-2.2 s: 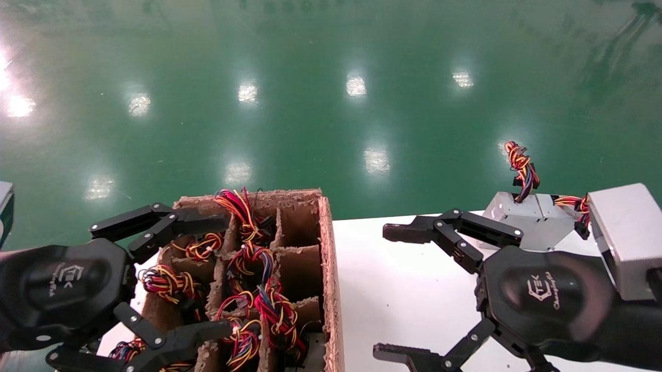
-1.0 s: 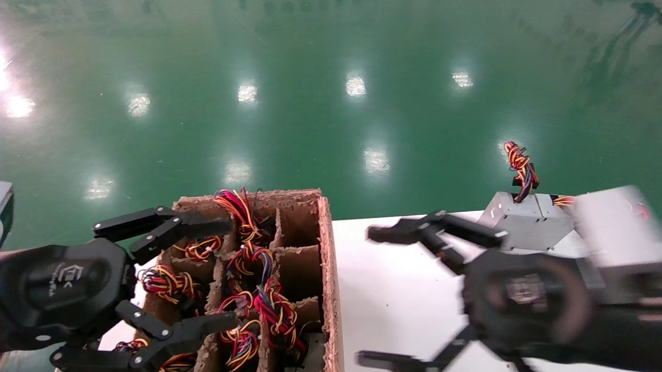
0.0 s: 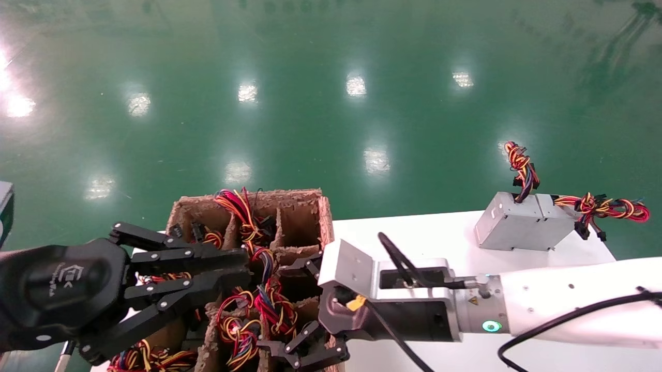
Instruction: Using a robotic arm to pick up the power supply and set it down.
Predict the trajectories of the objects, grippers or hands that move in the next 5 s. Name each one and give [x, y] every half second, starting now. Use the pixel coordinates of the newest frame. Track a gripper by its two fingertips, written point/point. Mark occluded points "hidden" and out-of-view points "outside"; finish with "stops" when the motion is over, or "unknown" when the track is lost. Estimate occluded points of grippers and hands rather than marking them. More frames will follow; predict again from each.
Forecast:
gray power supply with colored cables: [294, 339] [294, 339] [294, 339] [294, 335] [296, 324] [302, 288] [335, 227] [405, 175] [446, 172] [469, 202] [476, 209]
robot's right gripper: [281, 356]/[296, 294] [288, 341]/[301, 293] [288, 331]/[296, 306] [288, 324]/[292, 311] [282, 305]/[287, 292] [301, 248]/[306, 236] [357, 82]/[361, 78] [438, 43]/[443, 44] [463, 116]/[468, 119] [492, 147]/[497, 149] [511, 161]/[518, 162]

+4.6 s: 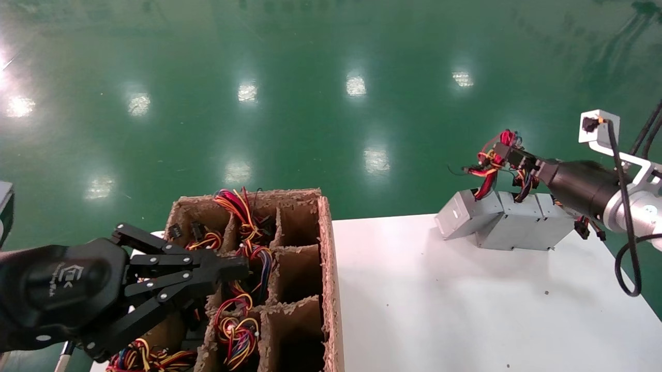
robot's left gripper: [249, 270]/[248, 265] [249, 270]/[248, 265] [249, 270]/[248, 265] [249, 270]/[248, 265] [249, 270]/[248, 265] [249, 270]/[248, 265] [249, 270]/[248, 265] [249, 270]/[248, 265] [249, 270]/[248, 265] [249, 273]/[248, 262] [247, 290]/[244, 248]
robot's right gripper: [498, 151]/[504, 152] [513, 163]/[520, 164] [519, 171]/[525, 172] [525, 173]/[532, 174] [522, 182]/[529, 183] [532, 177]/[542, 179] [532, 166]/[555, 169] [512, 137]/[548, 136] [477, 185]/[512, 179] [434, 228]/[463, 210] [400, 277]/[418, 233]

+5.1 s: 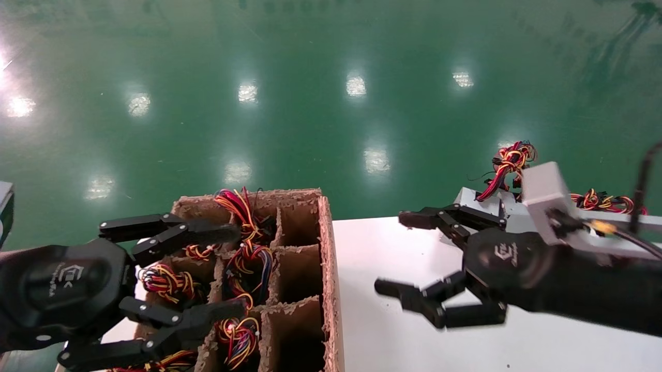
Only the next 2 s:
robot's left gripper: [245, 295]/[242, 244] [235, 317]/[232, 229] [230, 326]/[227, 224] stops
robot's right gripper: [396, 290]/[412, 238] [405, 369]/[403, 265] [403, 364]/[403, 263] [402, 358]/[402, 261] [401, 356]/[402, 260]

